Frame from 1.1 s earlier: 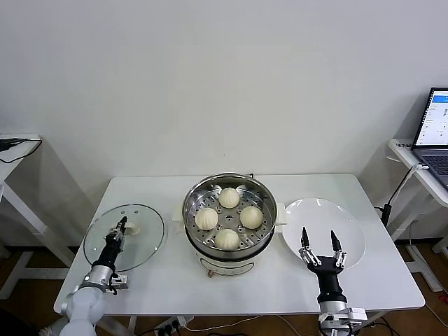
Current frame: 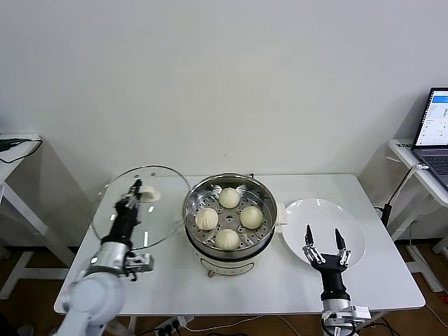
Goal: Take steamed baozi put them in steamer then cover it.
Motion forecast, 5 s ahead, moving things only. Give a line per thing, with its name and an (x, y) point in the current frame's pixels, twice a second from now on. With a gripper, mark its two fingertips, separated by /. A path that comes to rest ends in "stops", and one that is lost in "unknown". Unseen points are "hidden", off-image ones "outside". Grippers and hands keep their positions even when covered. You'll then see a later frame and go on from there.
glass lid with white handle: (141, 207) (178, 206) (215, 205) (225, 206) (230, 206) (230, 209) stops
robot's left gripper: (148, 188)/(149, 191) (195, 183)/(196, 186) (222, 188)/(222, 191) (233, 188)/(233, 191) (236, 189)/(236, 192) (237, 193)/(237, 195) (236, 194)/(236, 197) (237, 195)/(237, 198) (238, 194)/(238, 203) (230, 195)/(231, 214) (188, 190)/(208, 208)

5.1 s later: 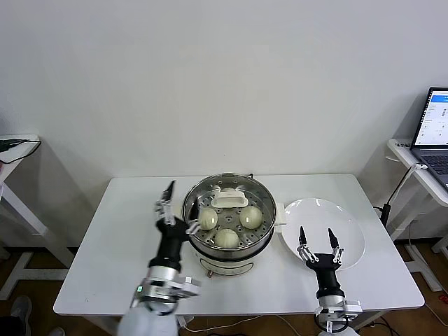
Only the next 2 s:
robot's left gripper: (173, 194)/(199, 210) (131, 222)/(163, 230) (116, 234)/(149, 238) (112, 237)/(146, 240) unknown
robot's right gripper: (338, 239)/(310, 237) (338, 231)/(309, 229) stops

